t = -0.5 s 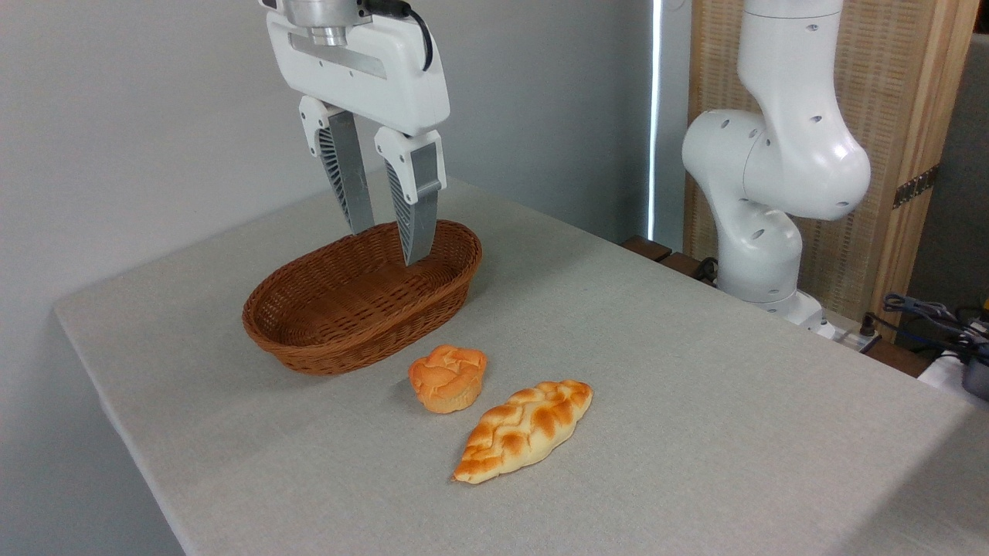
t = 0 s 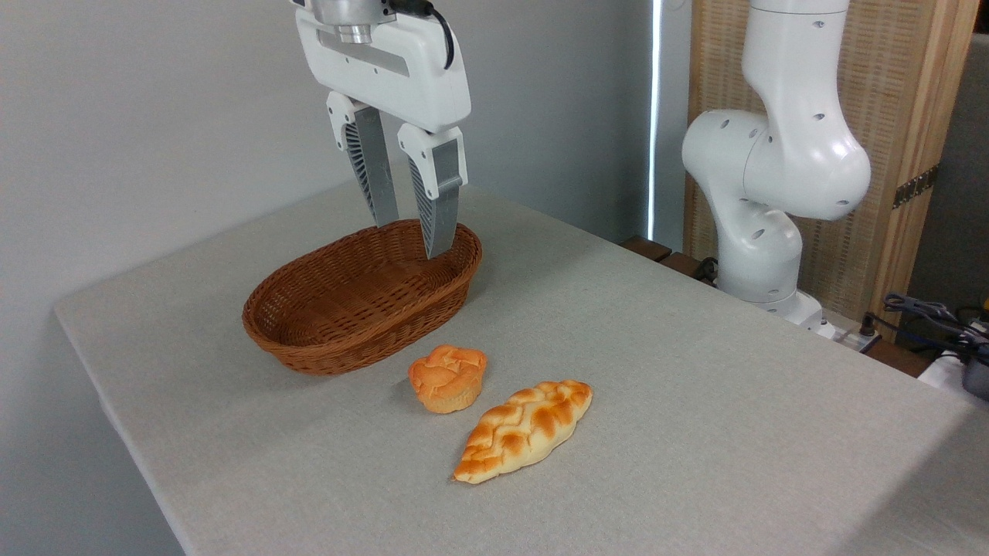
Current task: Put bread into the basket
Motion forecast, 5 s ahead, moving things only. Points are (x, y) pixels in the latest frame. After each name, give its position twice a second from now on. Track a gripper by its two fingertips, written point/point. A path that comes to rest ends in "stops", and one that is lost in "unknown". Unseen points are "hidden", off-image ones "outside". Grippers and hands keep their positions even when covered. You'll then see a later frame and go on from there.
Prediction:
orange muffin: (448, 378) (448, 378) (448, 378) (448, 378) (449, 378) (450, 377) (436, 353) (369, 281) (320, 305) (318, 323) (318, 323)
robot gripper: (386, 227)/(436, 256) (398, 270)/(447, 303) (411, 313)/(458, 349) (422, 351)/(468, 389) (429, 362)/(470, 397) (435, 365)/(464, 396) (422, 342)/(448, 367) (355, 268)/(385, 297) (308, 291)/(334, 320) (297, 297)/(329, 332) (294, 252)/(332, 290)

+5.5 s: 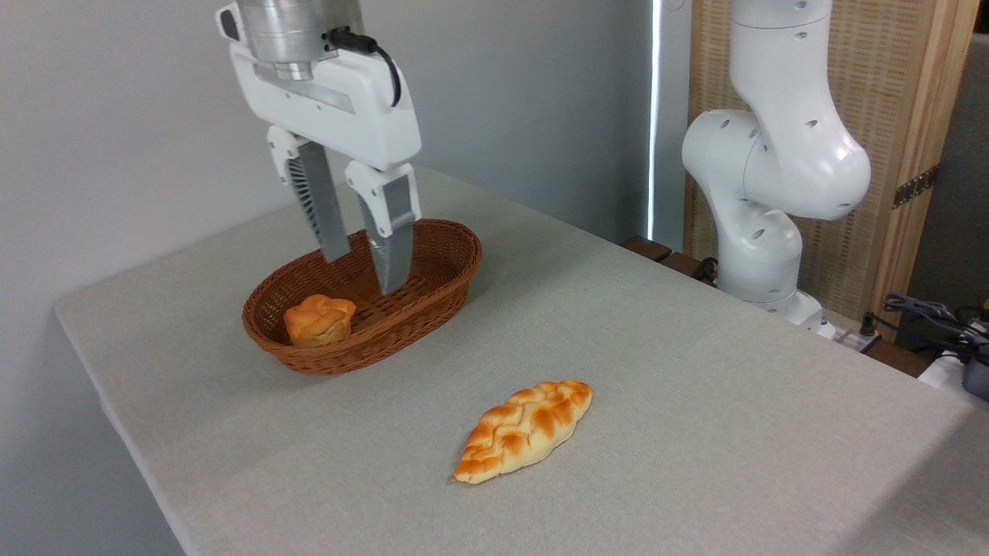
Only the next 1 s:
robot gripper: (335, 259)/(389, 293) (352, 262)/(406, 297) (368, 264)/(422, 300)

